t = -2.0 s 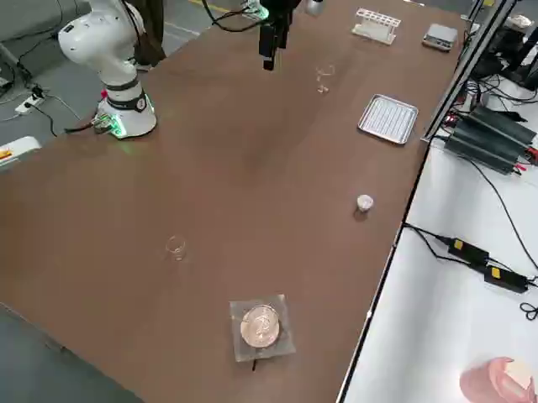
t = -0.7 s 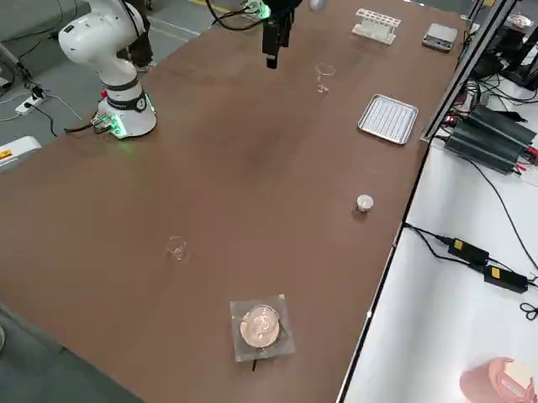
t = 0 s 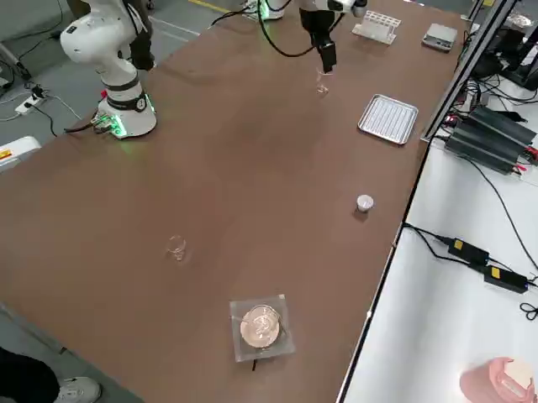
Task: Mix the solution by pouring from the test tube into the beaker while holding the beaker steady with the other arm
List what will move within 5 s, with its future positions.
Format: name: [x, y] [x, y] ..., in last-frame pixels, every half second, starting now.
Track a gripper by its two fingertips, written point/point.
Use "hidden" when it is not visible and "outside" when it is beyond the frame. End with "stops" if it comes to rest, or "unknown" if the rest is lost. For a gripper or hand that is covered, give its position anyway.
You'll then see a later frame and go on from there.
robot's left gripper: outside outside outside outside outside [375, 4]/[390, 9] [373, 8]/[385, 13] [373, 11]/[383, 15] stops
robot's right gripper: [328, 70]/[316, 47] [348, 73]/[329, 58] [340, 86]/[323, 70] [333, 88]/[315, 75] [325, 90]/[307, 78] [321, 97]/[303, 86] [329, 89]/[311, 80] [329, 95]/[312, 84] stops

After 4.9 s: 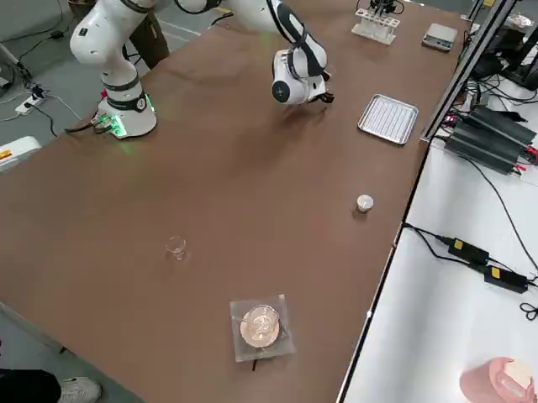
clear test tube: [376, 20] [376, 19] [377, 19] [377, 16] [378, 14] [378, 11] [379, 8] [379, 5] [380, 2] hidden hidden
robot's left gripper: [375, 13]/[379, 15] [376, 13]/[379, 14] [377, 12]/[381, 13] [379, 7]/[383, 8] [380, 4]/[384, 5] [380, 2]/[384, 3] [381, 1]/[384, 2] [380, 0]/[384, 1] outside/[384, 0] outside outside
robot's right gripper: [331, 95]/[314, 85] [330, 95]/[314, 86] [327, 93]/[310, 84] [324, 91]/[308, 81] [323, 88]/[307, 78] stops

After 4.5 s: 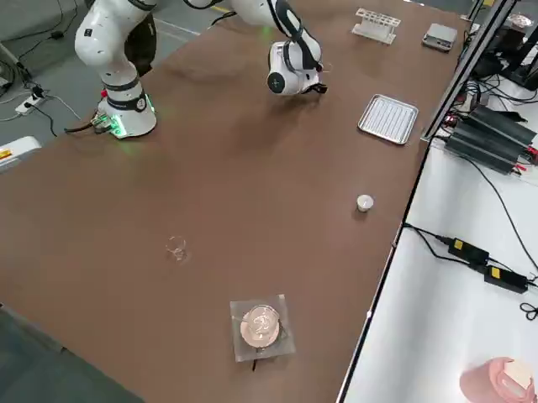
clear test tube: hidden hidden hidden hidden hidden hidden hidden [377, 6] [370, 17] [364, 28] [357, 36]
robot's left gripper: outside outside outside outside outside outside outside [379, 2]/[383, 5] [371, 13]/[375, 16] [362, 23]/[365, 26] [352, 34]/[356, 36]

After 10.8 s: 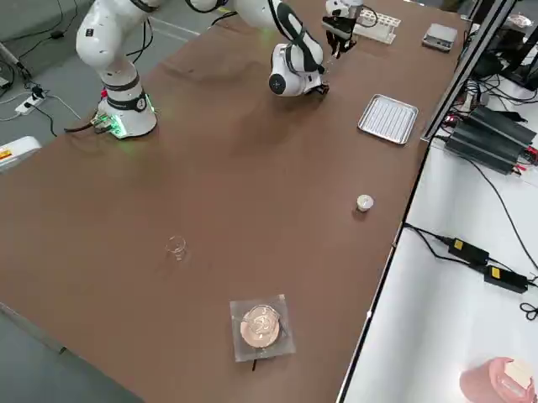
clear test tube: [336, 56] [337, 56] [338, 55] [338, 54] [339, 53] [339, 53] [340, 52] [342, 50] [354, 38] [369, 23] [380, 11]
robot's left gripper: [333, 55]/[337, 57] [334, 56]/[338, 58] [336, 55]/[339, 57] [335, 54]/[339, 56] [336, 53]/[340, 55] [337, 51]/[341, 53] [337, 52]/[341, 54] [339, 50]/[343, 52] [346, 50]/[350, 52] [363, 35]/[367, 37] [380, 6]/[384, 8]

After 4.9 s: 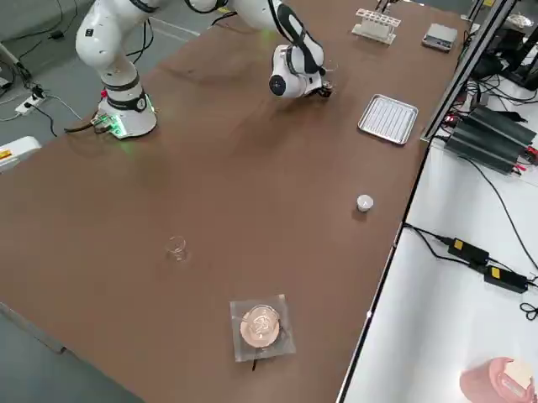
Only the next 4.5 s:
robot's left gripper: [377, 11]/[381, 13] outside outside outside outside outside outside outside stops
robot's right gripper: [329, 89]/[314, 80] [331, 91]/[316, 81] [337, 88]/[321, 78] [340, 86]/[323, 78] [347, 87]/[329, 79] [359, 80]/[341, 69] [368, 76]/[353, 62] [372, 74]/[361, 56] [369, 74]/[363, 52] [362, 64]/[363, 42]

